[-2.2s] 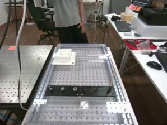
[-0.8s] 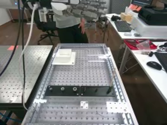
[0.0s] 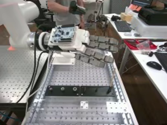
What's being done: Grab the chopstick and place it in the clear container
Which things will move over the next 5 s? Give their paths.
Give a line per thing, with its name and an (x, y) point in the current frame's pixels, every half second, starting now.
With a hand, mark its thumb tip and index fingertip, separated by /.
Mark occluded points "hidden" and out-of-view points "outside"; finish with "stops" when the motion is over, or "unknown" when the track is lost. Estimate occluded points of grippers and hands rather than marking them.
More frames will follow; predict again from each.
five-fingered robot hand: (92, 40)/(118, 42) (98, 56)/(120, 69) (104, 66)/(122, 76) (106, 66)/(124, 75) (106, 67)/(123, 76) (107, 68)/(123, 76) (108, 69)/(122, 76) (109, 70)/(120, 76) (109, 71)/(119, 76) (110, 72)/(118, 76) (111, 73)/(116, 75)
human hand (black glove) on the left: (81, 8)/(86, 11) (86, 12)/(90, 15) (90, 14)/(94, 18) (90, 14)/(94, 18) (90, 15)/(93, 19) (90, 15)/(93, 19) (91, 16)/(93, 20) (91, 16)/(93, 20) (91, 17)/(93, 20) (92, 17)/(93, 20) (92, 18)/(94, 20)

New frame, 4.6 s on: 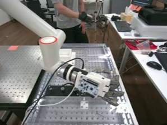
five-fingered robot hand: (110, 72)/(117, 76) (111, 74)/(115, 75) (111, 74)/(114, 75) (115, 71)/(119, 71) (118, 62)/(122, 62) (120, 51)/(124, 50) (112, 39)/(116, 39) (102, 29)/(106, 30) (99, 29)/(102, 30) (98, 35)/(101, 36) (99, 42)/(102, 42)
human hand (black glove) on the left: (92, 17)/(93, 20) (92, 18)/(94, 20) (93, 18)/(94, 20) (94, 15)/(95, 17) (93, 10)/(94, 12) (90, 3)/(91, 5) outside outside outside outside outside

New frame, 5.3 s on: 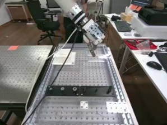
wooden chopstick: hidden (96, 53) (96, 55) (96, 56) (96, 57) (96, 58) stops
five-fingered robot hand: (99, 45)/(102, 45) (101, 48)/(104, 48) (102, 50)/(105, 51) (102, 52)/(105, 53) (102, 53)/(105, 54) (101, 51)/(105, 53) (101, 50)/(106, 52) (100, 48)/(106, 51) (96, 38)/(103, 42) (96, 25)/(104, 28) (96, 22)/(108, 25)

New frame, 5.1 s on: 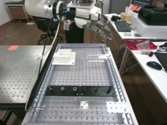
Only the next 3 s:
five-fingered robot hand: (96, 21)/(109, 24) (96, 19)/(110, 20) (96, 18)/(112, 17) (96, 16)/(114, 13) (100, 20)/(120, 18) (101, 20)/(120, 19) (100, 18)/(119, 17)

